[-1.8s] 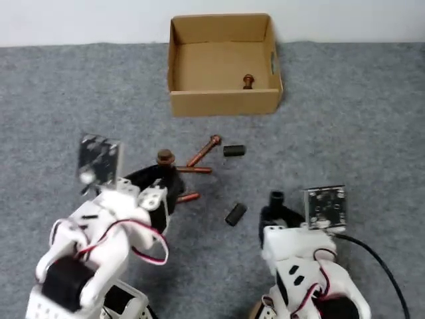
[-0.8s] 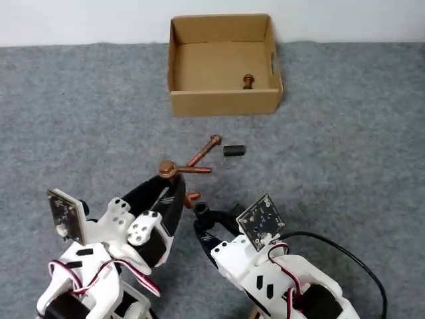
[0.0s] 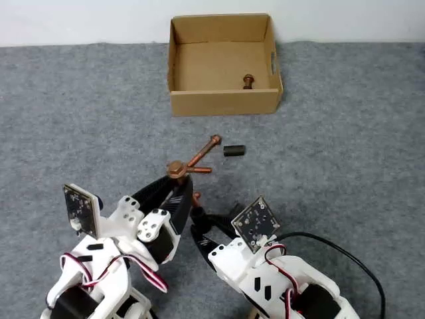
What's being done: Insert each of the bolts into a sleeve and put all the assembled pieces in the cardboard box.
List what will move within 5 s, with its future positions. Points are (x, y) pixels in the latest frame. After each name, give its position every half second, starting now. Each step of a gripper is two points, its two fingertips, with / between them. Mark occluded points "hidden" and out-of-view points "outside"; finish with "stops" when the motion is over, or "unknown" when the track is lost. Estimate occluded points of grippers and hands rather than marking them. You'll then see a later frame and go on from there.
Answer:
copper bolt: (185, 187) (198, 201) (201, 220) (191, 201) (205, 228) (233, 199) (261, 170) (264, 97) (250, 37) (240, 63) (229, 88)
black sleeve: (201, 219) (203, 222) (201, 223) (200, 223) (201, 223) (231, 196) (261, 170) (264, 94) (250, 33) hidden hidden
left gripper: (175, 177)/(189, 177) (187, 191)/(201, 192) (192, 206)/(206, 212) (177, 195)/(202, 205) (166, 195)/(193, 204) (153, 198)/(170, 204) (141, 201)/(147, 205) (143, 205)/(150, 209) (136, 203)/(143, 206) (133, 202)/(140, 205) (130, 201)/(137, 203)
right gripper: (193, 227)/(209, 217) (195, 228)/(209, 217) (195, 229)/(209, 219) (193, 230)/(208, 219) (193, 230)/(209, 220) (222, 204)/(239, 197) (252, 177)/(269, 175) (252, 104)/(272, 103) (240, 44)/(259, 43) (232, 68)/(249, 67) (224, 93)/(238, 92)

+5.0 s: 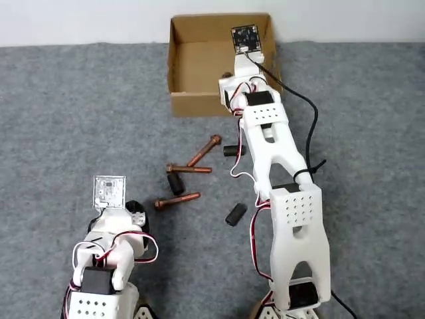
black sleeve: (234, 151) (234, 151) (234, 151) (234, 151) hidden hidden hidden hidden (249, 138) hidden hidden
left gripper: (130, 201)/(137, 203) (130, 201)/(137, 203) (129, 201)/(136, 203) (126, 200)/(133, 202) (126, 200)/(133, 202) (126, 200)/(133, 202) (126, 200)/(133, 202) (126, 200)/(133, 202) (127, 200)/(134, 202) (136, 200)/(143, 203) (130, 185)/(137, 190)
right gripper: (224, 93)/(238, 92) (224, 96)/(240, 94) (225, 111)/(241, 107) (225, 145)/(238, 135) (225, 160)/(237, 143) (224, 161)/(237, 144) (226, 159)/(235, 146) (228, 156)/(236, 145) (235, 146)/(244, 137) (264, 161)/(276, 155) (298, 198)/(312, 197)

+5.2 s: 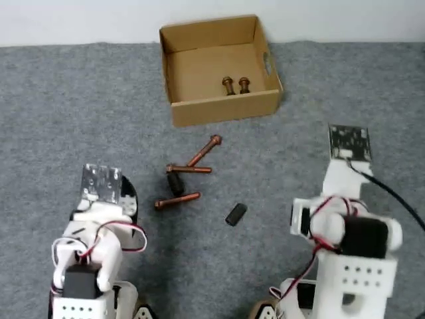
copper bolt: (205, 150) (205, 150) (205, 150) (205, 150) (205, 150) hidden hidden (194, 106) (173, 128) (151, 150) (130, 171)
black sleeve: hidden (320, 215) (320, 215) (320, 215) (320, 215) (320, 215) (320, 215) (320, 215) (299, 210) (278, 205) (257, 199)
left gripper: (121, 176)/(128, 181) (133, 148)/(142, 152) (168, 137)/(179, 143) (192, 143)/(206, 151) (197, 146)/(210, 153) (198, 140)/(207, 146) (195, 120)/(204, 127) (191, 99)/(202, 107) (168, 120)/(179, 125) (145, 141)/(157, 143) (122, 161)/(134, 161)
right gripper: (309, 214)/(324, 215) (310, 217)/(327, 218) (311, 219)/(328, 219) (311, 219)/(328, 219) (311, 219)/(328, 219) (311, 219)/(328, 219) (311, 219)/(328, 219) (311, 219)/(328, 219) (290, 214)/(307, 213) (268, 209)/(286, 207) (247, 204)/(264, 201)

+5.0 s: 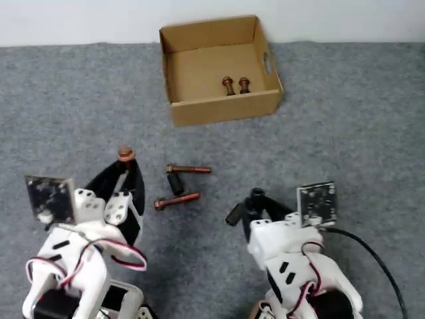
copper bolt: (130, 171) (152, 175) (174, 179) (193, 184) (197, 196) (202, 208) (205, 219) (206, 221) (212, 218) (246, 195) (266, 150)
black sleeve: (257, 199) (239, 205) (220, 211) (206, 216) (206, 217) (206, 218) (207, 219) (207, 221) (211, 217) (246, 193) (266, 148)
left gripper: (122, 161)/(134, 161) (143, 164)/(155, 164) (164, 167)/(177, 167) (182, 171)/(195, 172) (187, 182)/(200, 185) (192, 194)/(205, 198) (195, 202)/(210, 208) (188, 199)/(211, 208) (175, 194)/(197, 202) (144, 180)/(150, 183) (128, 185)/(134, 188)
right gripper: (247, 204)/(264, 201) (229, 210)/(246, 204) (211, 215)/(228, 206) (197, 220)/(213, 209) (198, 221)/(213, 209) (198, 221)/(214, 210) (199, 222)/(214, 210) (199, 224)/(214, 212) (203, 219)/(220, 208) (237, 190)/(255, 188) (255, 146)/(273, 146)

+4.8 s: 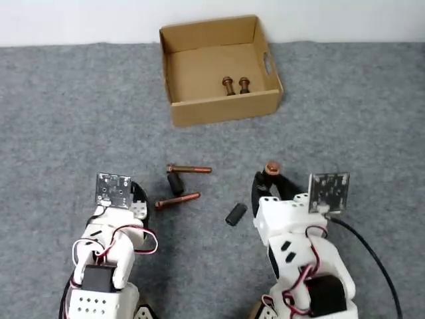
copper bolt: (270, 181) (261, 105) (242, 37) (227, 54) hidden hidden hidden hidden (218, 102) stops
black sleeve: (270, 178) (260, 102) (241, 34) hidden hidden hidden hidden hidden (218, 106) stops
black sleeve: (175, 183) (175, 183) (175, 183) (175, 183) (175, 183) (175, 183) (175, 183) (175, 183) (175, 183) (175, 183) (195, 177)
left gripper: (133, 182)/(139, 186) (121, 188)/(127, 192) (113, 195)/(121, 198) (112, 197)/(120, 199) (112, 197)/(120, 199) (112, 197)/(120, 199) (112, 197)/(120, 199) (97, 199)/(104, 201) stops
right gripper: (259, 175)/(277, 176) (248, 103)/(268, 101) (230, 35)/(249, 34) (219, 57)/(235, 55) (215, 80)/(230, 77) (212, 98)/(227, 95) (206, 109)/(222, 104) (171, 135)/(188, 127) (165, 185)/(183, 177) (167, 187)/(183, 180) (187, 179)/(202, 174)

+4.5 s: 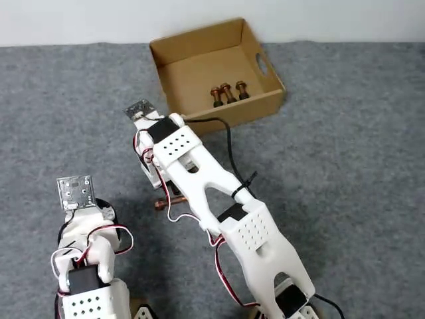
black sleeve: (175, 183) (195, 177) (215, 171) (234, 165) (293, 198) hidden (310, 220) (312, 216) stops
copper bolt: (189, 169) (189, 169) (189, 169) (189, 169) (189, 169) (189, 169) (189, 169) (189, 169) (189, 169) (190, 164) (191, 156)
left gripper: (97, 199)/(104, 201) (98, 198)/(106, 201) (100, 198)/(107, 201) (101, 198)/(108, 201) (108, 196)/(115, 199) (112, 192)/(119, 194) (132, 186)/(139, 188) (140, 172)/(152, 170) (165, 167)/(185, 159) (173, 164)/(195, 152) (170, 163)/(190, 149)
right gripper: (167, 187)/(183, 180) (187, 179)/(202, 174) (207, 171)/(222, 168) (226, 163)/(242, 161) (287, 192)/(301, 198) (299, 215)/(312, 223) (299, 216)/(315, 225) (302, 212)/(318, 222) stops

